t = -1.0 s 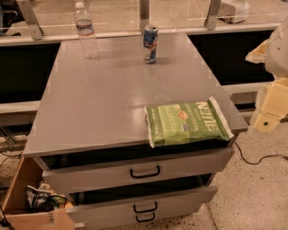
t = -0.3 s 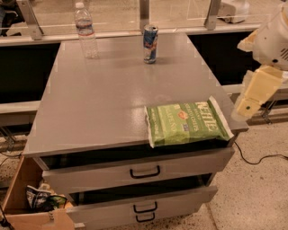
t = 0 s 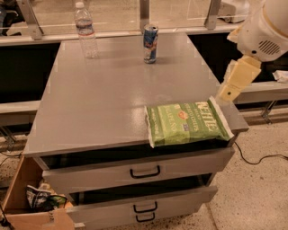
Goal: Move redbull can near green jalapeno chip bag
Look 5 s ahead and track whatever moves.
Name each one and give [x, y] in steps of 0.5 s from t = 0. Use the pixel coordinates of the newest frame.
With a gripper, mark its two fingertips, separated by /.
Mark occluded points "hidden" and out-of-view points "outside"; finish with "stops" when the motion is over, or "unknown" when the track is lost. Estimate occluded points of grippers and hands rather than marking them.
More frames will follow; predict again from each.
blue Red Bull can: [150, 44] [150, 44] [150, 44] [150, 44] [150, 44] [150, 44] [150, 44] [150, 44] [150, 44] [156, 44] [169, 52]
robot gripper with yellow fingers: [220, 102]/[228, 38] [199, 82]/[213, 32] [179, 64]/[198, 27] [162, 49]/[186, 22] [146, 40]/[174, 18] [136, 41]/[164, 19] [133, 44]/[158, 23] [139, 41]/[155, 27] [144, 38]/[153, 30] [149, 38]/[158, 29] [162, 46]/[171, 35]

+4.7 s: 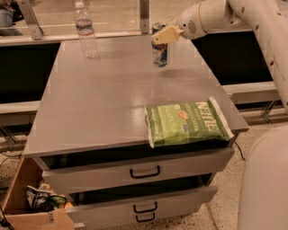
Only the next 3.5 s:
blue Red Bull can: [160, 45] [174, 55] [181, 65] [185, 73] [186, 79] [188, 80] stops
robot gripper with yellow fingers: [153, 40]/[162, 29] [167, 50]/[176, 38] [175, 59]/[183, 47] [178, 67]/[187, 54] [180, 73]/[189, 60] [182, 84]/[191, 62] [203, 91]/[211, 62] [222, 94]/[229, 61]

